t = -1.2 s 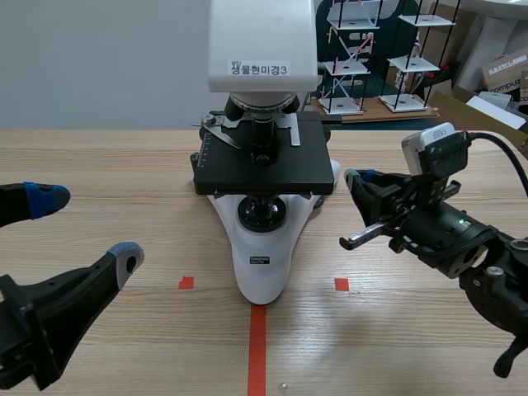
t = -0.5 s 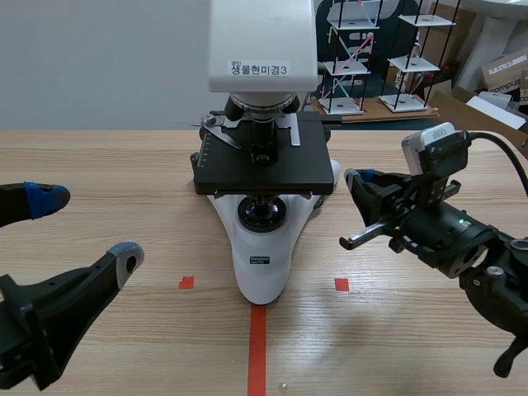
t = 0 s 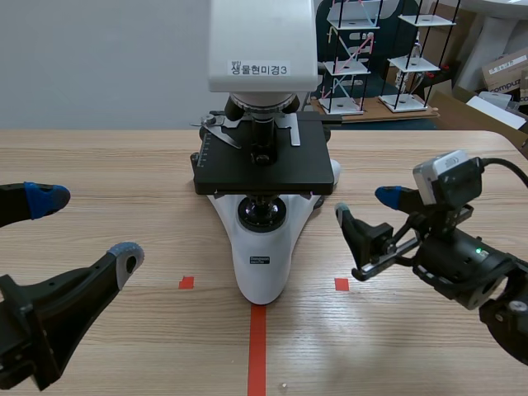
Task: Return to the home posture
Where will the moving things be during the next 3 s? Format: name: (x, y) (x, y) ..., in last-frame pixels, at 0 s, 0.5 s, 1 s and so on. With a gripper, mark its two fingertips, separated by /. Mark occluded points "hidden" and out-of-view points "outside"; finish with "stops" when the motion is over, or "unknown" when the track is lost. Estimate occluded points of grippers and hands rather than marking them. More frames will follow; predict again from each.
robot's right gripper: (348, 209)/(385, 194) (376, 258)/(445, 211) (408, 267)/(488, 206) (408, 263)/(488, 202) stops

